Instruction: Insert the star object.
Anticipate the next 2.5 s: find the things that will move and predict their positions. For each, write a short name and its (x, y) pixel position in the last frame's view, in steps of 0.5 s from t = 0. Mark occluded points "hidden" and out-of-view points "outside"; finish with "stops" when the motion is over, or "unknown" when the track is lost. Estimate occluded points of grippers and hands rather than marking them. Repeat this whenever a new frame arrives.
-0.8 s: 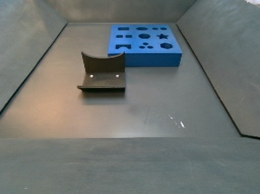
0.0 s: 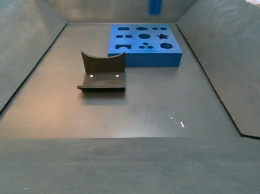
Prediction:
blue star peg: (155, 2) (162, 14) (166, 20) (166, 22) (165, 22) (163, 22)

